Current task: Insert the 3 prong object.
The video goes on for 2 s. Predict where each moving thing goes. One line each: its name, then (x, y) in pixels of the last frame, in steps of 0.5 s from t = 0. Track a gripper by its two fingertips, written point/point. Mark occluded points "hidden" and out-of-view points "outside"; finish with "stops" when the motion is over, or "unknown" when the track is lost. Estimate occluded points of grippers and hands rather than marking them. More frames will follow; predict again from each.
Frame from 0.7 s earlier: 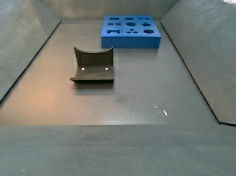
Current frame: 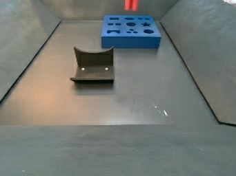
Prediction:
red three-prong peg: (132, 1) (134, 9) (135, 14) (135, 17) (135, 24)
robot gripper: outside (126, 7)/(139, 6) (127, 12)/(139, 12) (127, 15)/(139, 15) (128, 23)/(140, 22)

